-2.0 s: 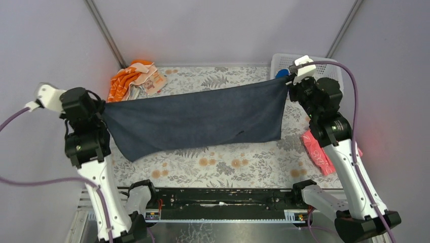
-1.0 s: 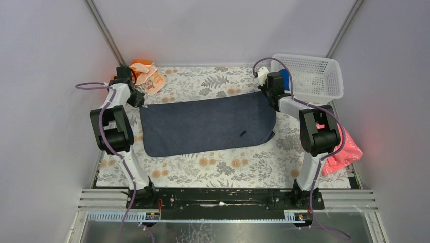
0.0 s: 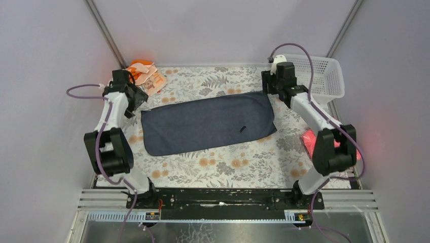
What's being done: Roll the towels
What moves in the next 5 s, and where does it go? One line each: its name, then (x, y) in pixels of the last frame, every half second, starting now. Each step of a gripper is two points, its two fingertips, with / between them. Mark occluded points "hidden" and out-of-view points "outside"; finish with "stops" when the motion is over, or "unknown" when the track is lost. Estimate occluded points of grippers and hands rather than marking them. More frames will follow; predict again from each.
dark blue-grey towel: (208, 124) (208, 124) (208, 124) (209, 124) (209, 124) (209, 124) (209, 125) (209, 125) (209, 126) (211, 126) (219, 133)
robot's left gripper: (133, 113)/(143, 102) (145, 146)/(156, 133) (148, 151)/(159, 138) (147, 154)/(158, 141) (145, 152)/(156, 139) (147, 144)/(159, 132) (149, 157)/(161, 145) (147, 159)/(159, 146) (146, 142)/(158, 129) (150, 154)/(163, 142) (149, 160)/(161, 147)
robot's right gripper: (264, 87)/(277, 85) (258, 119)/(272, 123) (259, 122)/(272, 128) (265, 127)/(279, 134) (263, 123)/(277, 130) (260, 122)/(273, 129) (264, 125)/(278, 133) (273, 133)/(288, 141) (265, 121)/(278, 128) (263, 126)/(277, 134) (277, 139)/(292, 150)

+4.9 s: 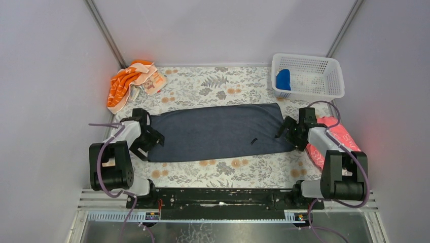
robot's left gripper: (149, 160)/(161, 147) (142, 143)/(155, 129) (145, 124)/(154, 117) (152, 117)/(156, 113) (153, 118)/(156, 114) (153, 111)/(153, 111) (150, 111)/(150, 111) (149, 112)/(149, 112) (146, 117)/(147, 117) stops
robot's right gripper: (276, 137)/(290, 148) (280, 137)/(296, 148) (276, 129)/(290, 139) (275, 129)/(289, 138) (273, 130)/(288, 139) (271, 124)/(286, 131) (274, 110)/(283, 111) (269, 123)/(276, 123) (270, 134)/(279, 135) (266, 110)/(274, 107) (269, 118)/(274, 114)

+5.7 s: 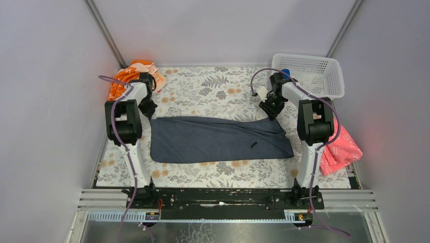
dark blue-grey towel: (218, 140) (218, 140) (218, 140) (218, 139) (218, 134) (218, 125) (219, 126) (221, 122) (221, 124) (222, 129) (222, 132)
robot's left gripper: (147, 117)/(147, 117) (147, 117)/(147, 117) (147, 117)/(148, 117) (148, 116)/(148, 116) (148, 101)/(148, 101) (148, 96)/(148, 96) (149, 103)/(149, 103) (148, 96)/(148, 96) (149, 104)/(149, 104) (149, 119)/(149, 119) (153, 139)/(153, 139)
robot's right gripper: (270, 120)/(274, 117) (271, 119)/(274, 116) (272, 119)/(275, 116) (273, 119)/(273, 119) (279, 107)/(279, 107) (283, 95)/(283, 95) (286, 99)/(286, 99) (288, 90)/(288, 90) (290, 99)/(290, 99) (295, 102)/(295, 102) (297, 115)/(297, 115)

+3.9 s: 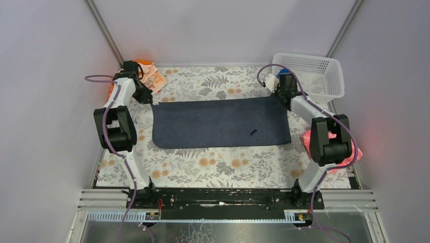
dark blue-grey towel: (221, 124) (222, 128) (222, 132) (222, 133) (221, 134) (221, 134) (220, 135) (219, 136) (217, 137) (212, 136) (212, 136)
robot's left gripper: (149, 102)/(149, 102) (148, 114)/(148, 114) (152, 138)/(152, 138) (152, 147)/(152, 147) (150, 149)/(151, 149) (149, 148)/(149, 148) (146, 146)/(146, 145) (142, 146)/(143, 146) (142, 145)/(142, 145) (141, 142)/(142, 141) (135, 138)/(139, 132)
robot's right gripper: (289, 96)/(289, 96) (294, 100)/(294, 100) (297, 114)/(297, 114) (295, 124)/(295, 124) (290, 134)/(290, 133) (290, 137)/(290, 137) (286, 142)/(286, 142) (283, 154)/(283, 152) (281, 142)/(289, 132) (270, 125)/(283, 125) (265, 138)/(276, 141)

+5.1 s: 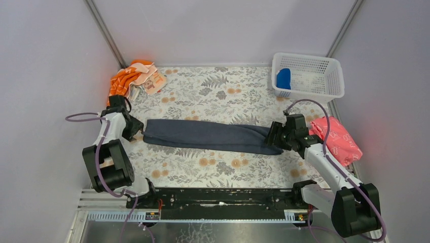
robot's left gripper: (135, 138)/(140, 132) (137, 146)/(141, 141) (132, 151)/(138, 143) (130, 153)/(136, 143) (125, 152)/(131, 140) (126, 152)/(131, 140) (125, 150)/(131, 138) (122, 148)/(128, 134) (143, 123)/(149, 116) (148, 124)/(151, 121) (139, 127)/(145, 120)
robot's right gripper: (264, 141)/(275, 145) (263, 142)/(274, 146) (262, 145)/(273, 149) (259, 148)/(269, 153) (261, 147)/(271, 153) (253, 133)/(262, 137) (255, 136)/(263, 141) (260, 133)/(268, 139) (260, 133)/(268, 139) (261, 132)/(269, 138) (263, 123)/(272, 129)

